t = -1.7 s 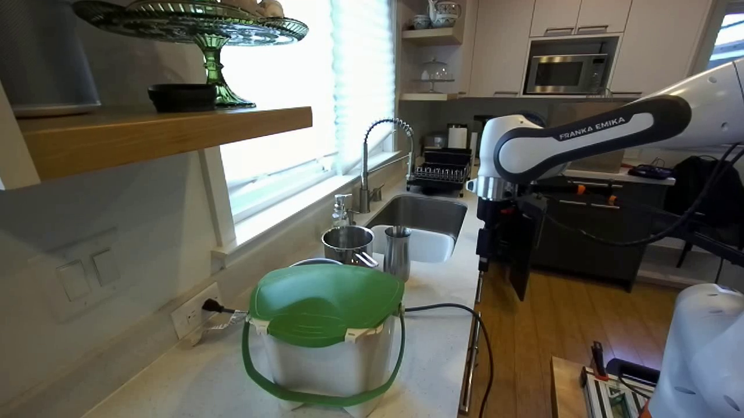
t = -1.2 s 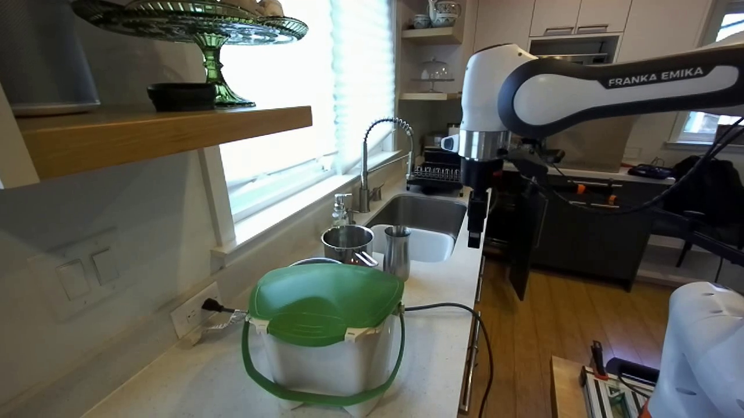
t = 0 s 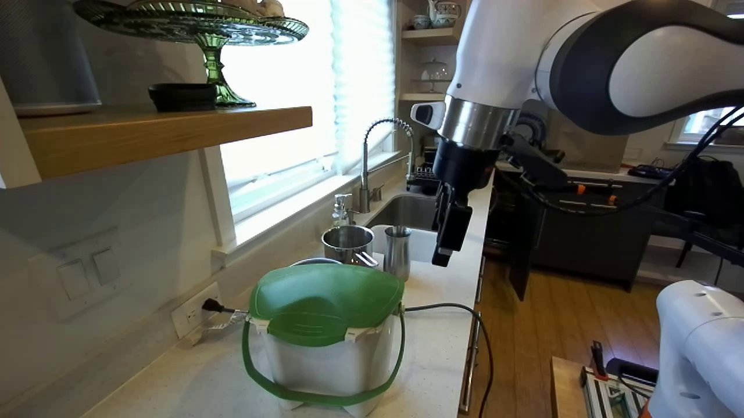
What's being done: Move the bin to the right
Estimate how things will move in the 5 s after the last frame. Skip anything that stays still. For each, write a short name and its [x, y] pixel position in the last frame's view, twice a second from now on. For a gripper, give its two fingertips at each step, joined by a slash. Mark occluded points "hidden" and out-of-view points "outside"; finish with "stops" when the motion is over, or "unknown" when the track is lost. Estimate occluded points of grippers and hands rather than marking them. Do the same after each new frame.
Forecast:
white bin with green lid and handle: [325, 336] [325, 336] [325, 336] [325, 336] [325, 336] [325, 335] [325, 333] [326, 327] [331, 318] [332, 311] [332, 309]
gripper: [437, 230]/[439, 262] [429, 228]/[427, 259] [405, 242]/[397, 278] [379, 272]/[376, 318] [360, 282]/[360, 334] [351, 285]/[354, 339] [351, 284]/[355, 337] [356, 277]/[358, 328] [374, 268]/[375, 313] [394, 249]/[392, 289] [412, 244]/[407, 280]

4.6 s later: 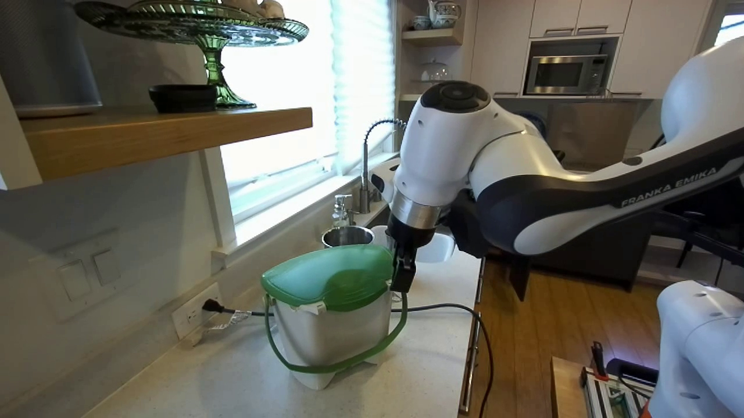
gripper: [398, 248]/[395, 286] [414, 241]/[409, 277] [419, 237]/[411, 270] [414, 229]/[412, 264] [384, 232]/[383, 270] [346, 252]/[328, 290] [326, 256]/[303, 294] [316, 263]/[294, 303] [322, 271]/[304, 312] [334, 267]/[320, 311] [342, 262]/[331, 305]

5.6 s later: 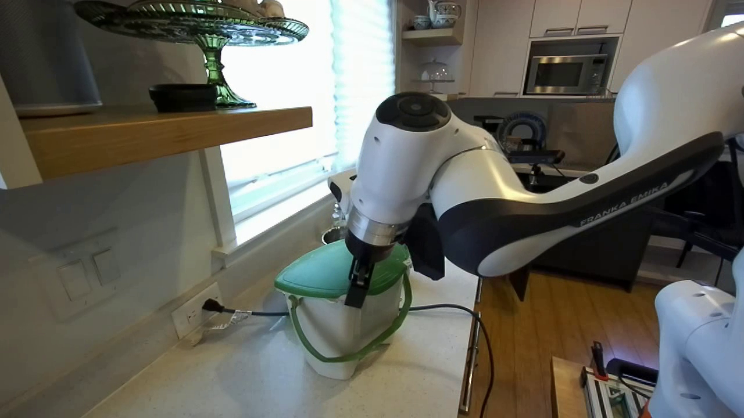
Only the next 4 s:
white bin with green lid and handle: [344, 302] [351, 296] [357, 294] stops
gripper: [360, 257]/[352, 299] [380, 251]/[374, 291] [397, 246]/[392, 284] [402, 249]/[396, 286] [413, 230]/[406, 262] [439, 181]/[433, 203] [454, 144]/[447, 161] [459, 134]/[452, 149] [459, 135]/[452, 149]

